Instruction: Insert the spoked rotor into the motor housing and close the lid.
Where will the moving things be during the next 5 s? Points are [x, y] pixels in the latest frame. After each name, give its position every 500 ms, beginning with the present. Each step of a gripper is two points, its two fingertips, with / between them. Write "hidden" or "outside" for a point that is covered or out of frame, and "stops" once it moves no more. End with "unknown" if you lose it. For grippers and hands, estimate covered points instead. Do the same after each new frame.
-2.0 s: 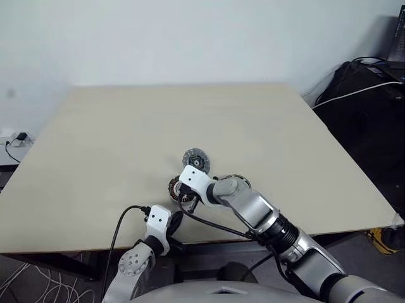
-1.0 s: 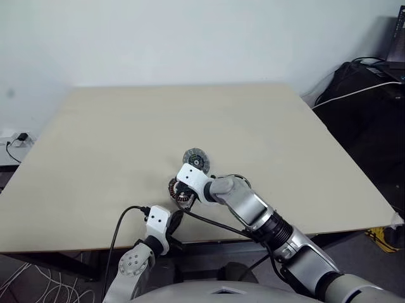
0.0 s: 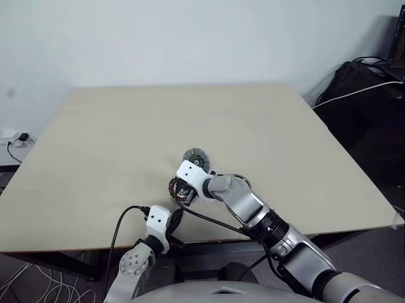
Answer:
left gripper: [182, 209]/[184, 211] [181, 209]/[183, 212] [181, 210]/[183, 213] [180, 210]/[182, 213] [180, 211]/[182, 213] [181, 209]/[183, 211] [177, 208]/[179, 210] [175, 202]/[177, 205] stops
right gripper: [175, 182]/[178, 179] [174, 185]/[178, 181] [172, 185]/[176, 181] [172, 184]/[176, 181] [170, 184]/[173, 180] [178, 181]/[182, 177] [227, 172]/[230, 168] [239, 191]/[240, 187] [237, 188]/[238, 183] [236, 185]/[235, 179] [239, 189]/[238, 182]

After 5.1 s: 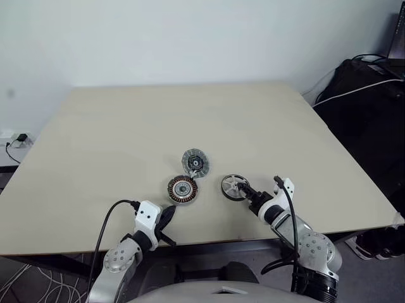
spoked metal rotor: [236, 187] [232, 187] [210, 188] [188, 184] [179, 183] [178, 190] stops
right gripper: [240, 190]/[239, 183] [243, 191]/[242, 185] [224, 191]/[223, 185] [203, 186]/[200, 180] [191, 183]/[190, 178] [189, 189]/[188, 184] [189, 186]/[187, 182] [194, 180]/[193, 175] [192, 179]/[191, 173] [172, 190]/[171, 186] [170, 190]/[168, 187]

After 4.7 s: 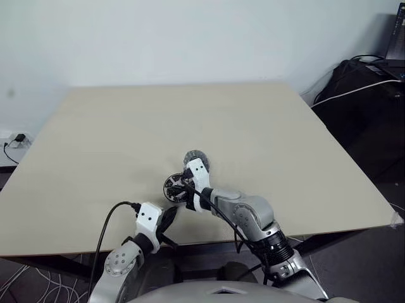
right gripper: [169, 192]/[168, 188] [170, 189]/[169, 186] [179, 184]/[178, 181] [177, 176]/[177, 172] [175, 184]/[175, 181] [178, 189]/[178, 185] [187, 186]/[187, 183] [187, 186]/[187, 182] [181, 185]/[182, 181] [173, 190]/[174, 187] [174, 177]/[176, 174]

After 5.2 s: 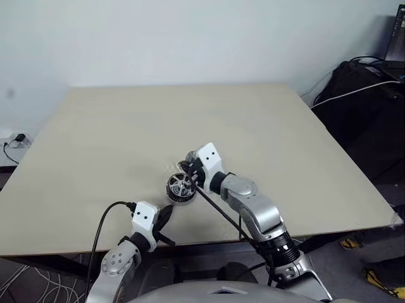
right gripper: [178, 165]/[180, 162] [197, 184]/[199, 181] [193, 187]/[196, 180] [187, 190]/[190, 180] [185, 192]/[188, 180] [185, 191]/[188, 180] [185, 189]/[187, 181] [185, 188]/[188, 181] stops

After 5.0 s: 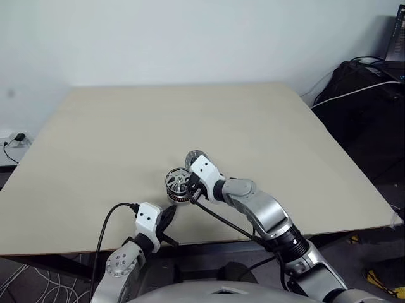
spoked metal rotor: [180, 182] [181, 187] [182, 188] [182, 189] [182, 189] [182, 189] [182, 189] [182, 189] [182, 188] [182, 188] [186, 188]
right gripper: [185, 185]/[187, 177] [185, 190]/[188, 182] [185, 190]/[189, 182] [178, 185]/[185, 175] [176, 187]/[179, 181] [176, 188]/[179, 182] [183, 187]/[186, 180] [200, 183]/[203, 175] [196, 205]/[197, 188] [189, 204]/[189, 191] [190, 202]/[193, 186]

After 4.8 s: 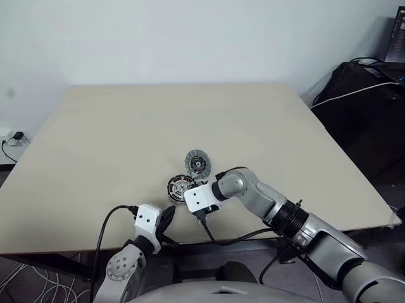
spoked metal rotor: [182, 188] [191, 188] [203, 189] [202, 192] [197, 191] [192, 190] [191, 190] [190, 190] [190, 190] [190, 190] hidden
motor housing with copper coils: [182, 190] [190, 189] [201, 191] [200, 193] [196, 193] [192, 192] stops
round gray motor lid: [198, 164] [213, 172] [228, 183] [231, 185] [227, 184] [219, 183] [220, 185] [218, 184] [213, 183] [199, 184] [190, 188]
right gripper: [187, 202]/[190, 187] [195, 202]/[197, 186] [205, 204]/[207, 187] [200, 206]/[205, 190] [191, 205]/[196, 187] [176, 188]/[182, 172] [204, 157]/[203, 141] [239, 198]/[244, 189] [222, 183]/[224, 177] [200, 180]/[201, 176] [187, 184]/[189, 180]

